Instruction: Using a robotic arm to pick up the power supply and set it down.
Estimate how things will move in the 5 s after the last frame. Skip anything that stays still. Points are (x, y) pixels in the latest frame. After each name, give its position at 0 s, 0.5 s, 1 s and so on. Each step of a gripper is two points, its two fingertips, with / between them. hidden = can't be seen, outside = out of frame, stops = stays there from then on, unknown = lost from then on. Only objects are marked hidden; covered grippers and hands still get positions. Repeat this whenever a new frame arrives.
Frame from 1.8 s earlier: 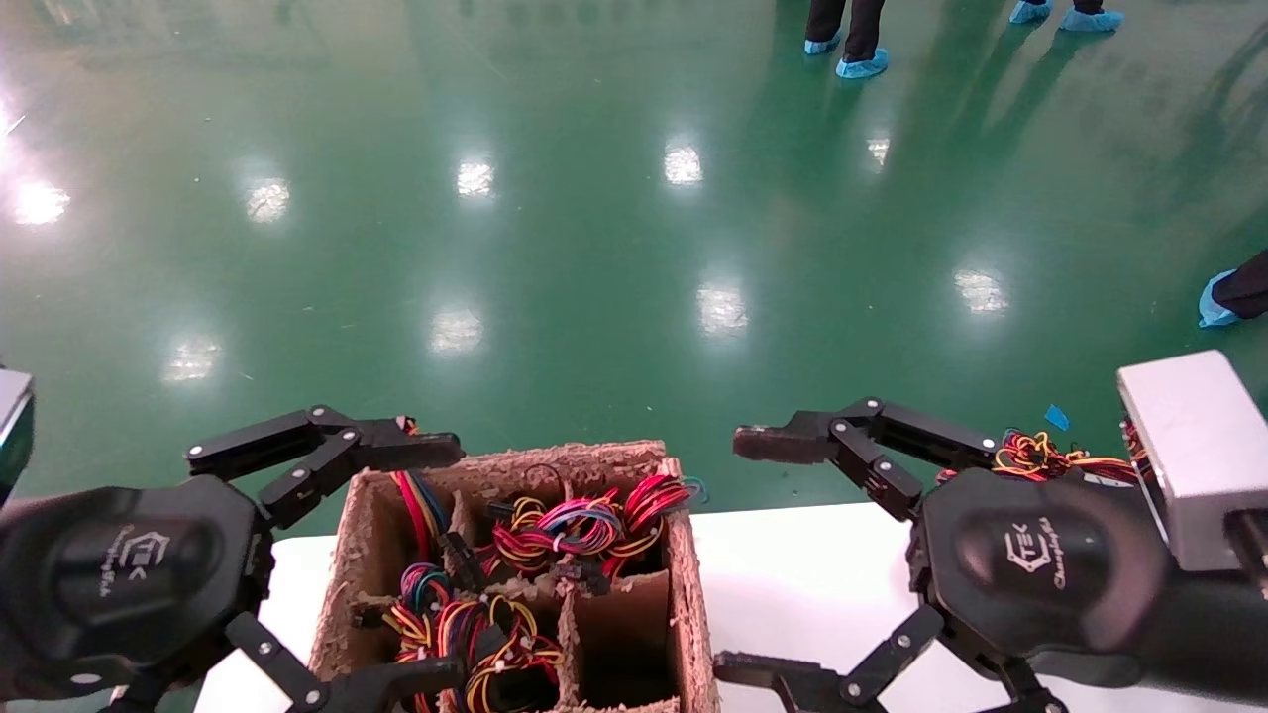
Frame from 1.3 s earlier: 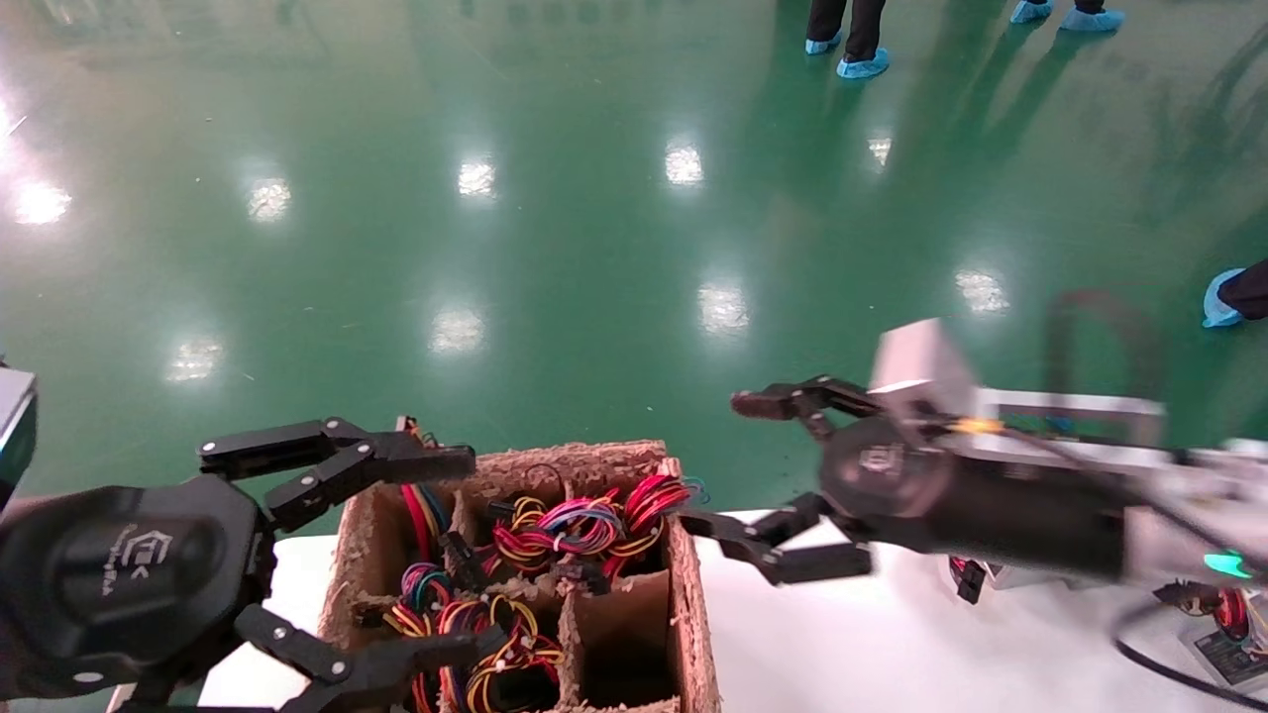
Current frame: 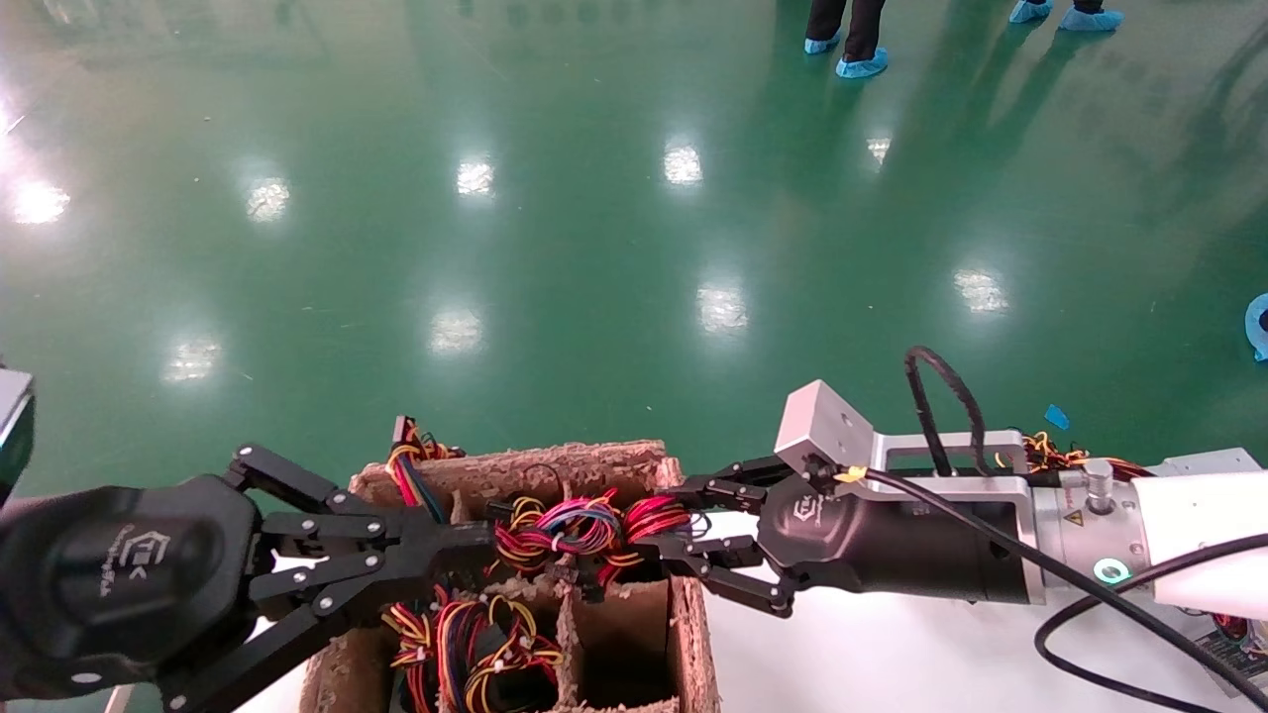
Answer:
grey power supply with coloured cables: (622, 549) (617, 530) (612, 511) (647, 436) (810, 294) (879, 368) (903, 455) (932, 503) (940, 515) stops
robot's right gripper: (663, 545)/(681, 497) (669, 521)/(674, 507) (660, 483)/(663, 476) (742, 262)/(744, 256) (943, 56)/(945, 54) (970, 235)/(973, 235) (989, 353)/(992, 353) (1031, 399)/(1034, 400) (1061, 419)/(1064, 421) (1064, 465)/(1067, 467) (1095, 487)/(1102, 489)

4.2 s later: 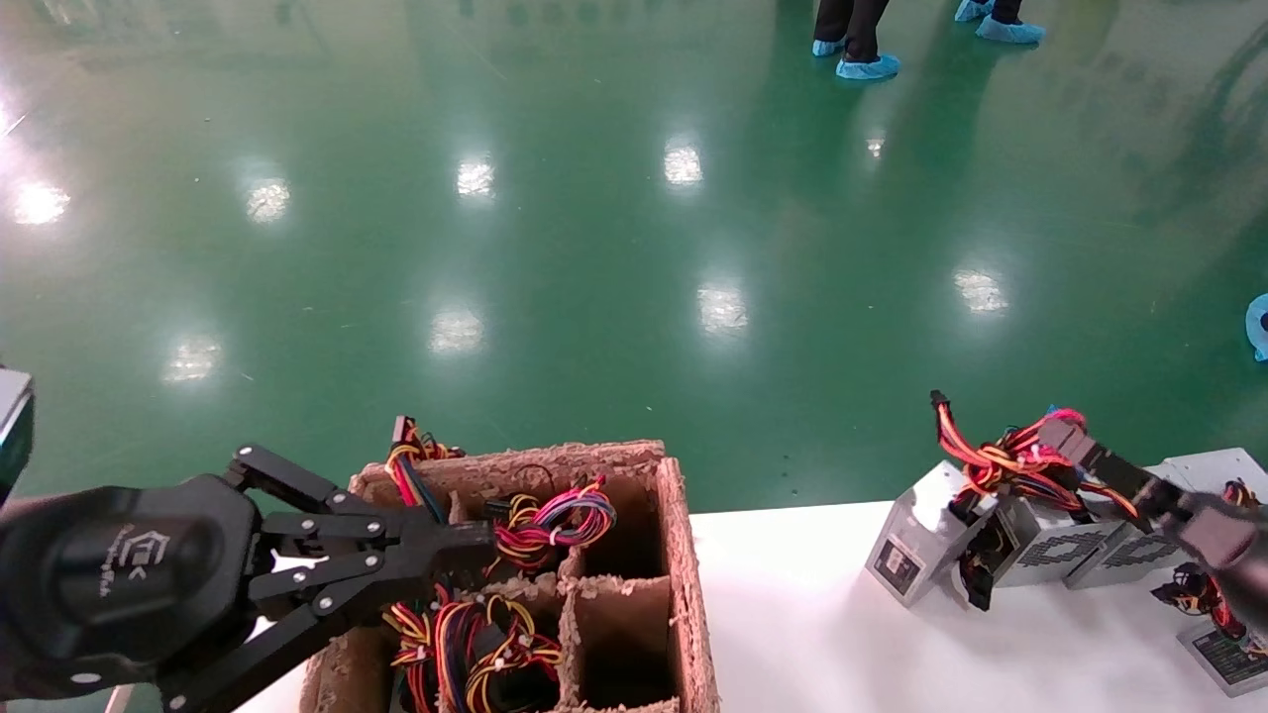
robot's left gripper: (494, 558)/(494, 548) (494, 558)/(494, 548) (494, 558)/(494, 548) (494, 558)/(494, 548) (494, 558)/(494, 548) (494, 558)/(494, 548) (494, 558)/(494, 548) (494, 561)/(494, 545) (491, 589)/(489, 520) (472, 642)/(472, 480) (456, 671)/(458, 462)
robot's right gripper: (1059, 438)/(1062, 439) (1078, 477)/(1081, 479) (1102, 492)/(1113, 496) (1108, 486)/(1139, 496) (1102, 471)/(1146, 482) (1048, 447)/(1091, 442) (945, 442)/(984, 406) (853, 480)/(886, 399) (780, 578)/(800, 435) (754, 669)/(758, 483) (756, 659)/(762, 478)

